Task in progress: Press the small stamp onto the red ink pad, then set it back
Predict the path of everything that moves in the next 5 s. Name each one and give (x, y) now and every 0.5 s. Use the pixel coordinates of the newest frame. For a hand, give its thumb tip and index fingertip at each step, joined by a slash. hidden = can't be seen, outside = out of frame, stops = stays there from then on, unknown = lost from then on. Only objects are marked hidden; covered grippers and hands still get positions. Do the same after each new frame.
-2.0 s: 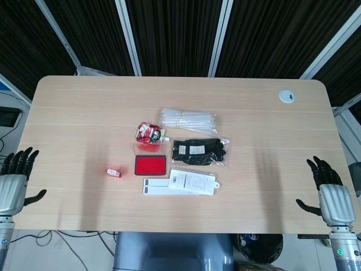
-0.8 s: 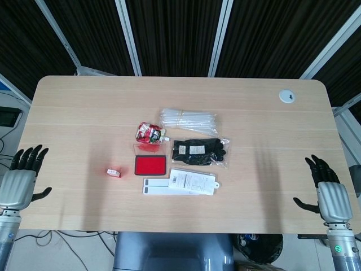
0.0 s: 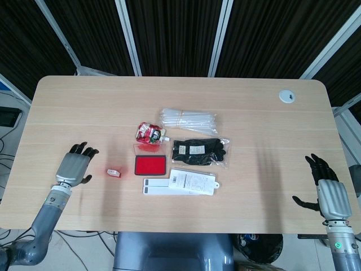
small red and white stamp: (114, 173) (114, 173) (114, 173) (114, 173) (114, 172) (117, 168) (126, 161) (137, 161) hidden hidden hidden
left robot hand: (91, 176)/(98, 151) (102, 177)/(108, 159) (109, 178)/(114, 163) (112, 177)/(117, 167) (114, 175)/(118, 166) (117, 171)/(121, 162) (125, 165)/(130, 155) (135, 164)/(142, 154) (140, 165)/(146, 154) (142, 167)/(148, 154) (144, 166)/(149, 154)

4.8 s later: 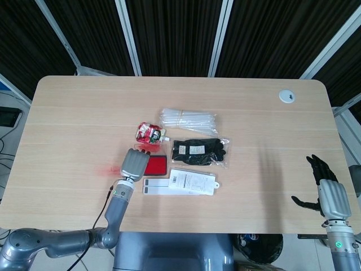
left robot hand: (143, 167)/(148, 154) (145, 165)/(151, 154) (147, 167)/(153, 155) (146, 167)/(152, 155) (146, 164)/(152, 153) (140, 161)/(147, 149) (122, 161)/(129, 149) (110, 165)/(116, 152) (111, 168)/(117, 155) stops

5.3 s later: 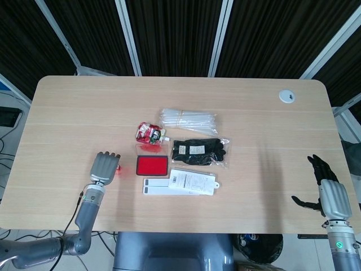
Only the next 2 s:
left robot hand: (112, 169)/(118, 157) (111, 171)/(118, 158) (110, 171)/(118, 153) (100, 170)/(105, 137) (56, 185)/(49, 148)

